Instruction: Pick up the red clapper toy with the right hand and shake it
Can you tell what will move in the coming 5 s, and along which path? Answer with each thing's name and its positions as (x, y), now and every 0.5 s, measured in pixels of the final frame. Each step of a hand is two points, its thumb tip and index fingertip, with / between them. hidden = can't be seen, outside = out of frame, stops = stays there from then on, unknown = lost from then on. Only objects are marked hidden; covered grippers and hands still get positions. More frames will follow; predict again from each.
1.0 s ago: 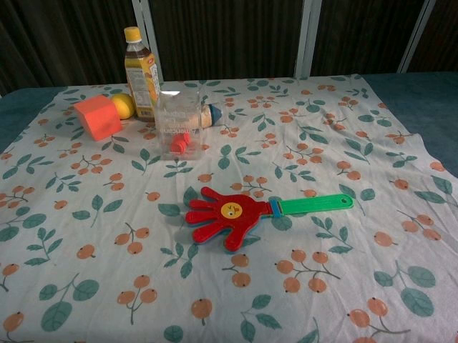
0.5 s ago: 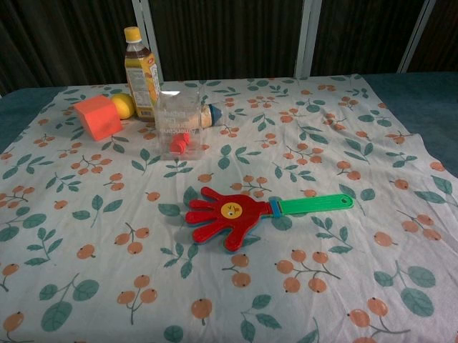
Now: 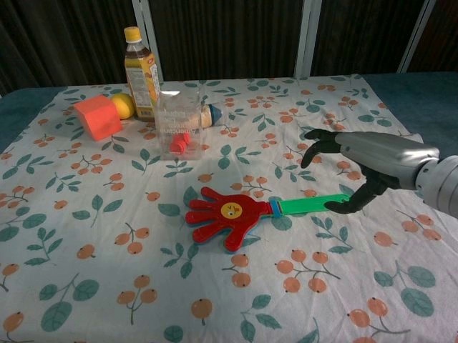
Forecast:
red hand-shaped clapper toy with green handle: (250, 214) (250, 214) (250, 214) (250, 214) (250, 214) (249, 212) (243, 204) (237, 195) (239, 87) (229, 137) (278, 74)
right robot hand: (325, 205)/(303, 166) (294, 212)/(283, 192) (296, 215)/(287, 196) (294, 217)/(286, 199) (292, 217)/(285, 201) (290, 214)/(284, 198) (285, 204)/(280, 190) (278, 195)/(275, 182) (290, 128)/(288, 112) (279, 162)/(275, 146) (308, 99)/(304, 82)

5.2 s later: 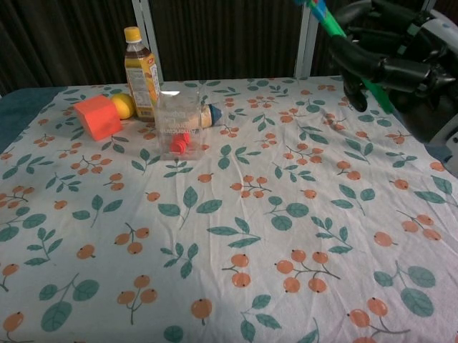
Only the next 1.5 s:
red hand-shaped clapper toy with green handle: (315, 6) (221, 122) (240, 179) (270, 200)
right robot hand: (332, 41)/(329, 23) (279, 150)/(276, 132) (288, 185)/(283, 167) (321, 194)/(311, 161)

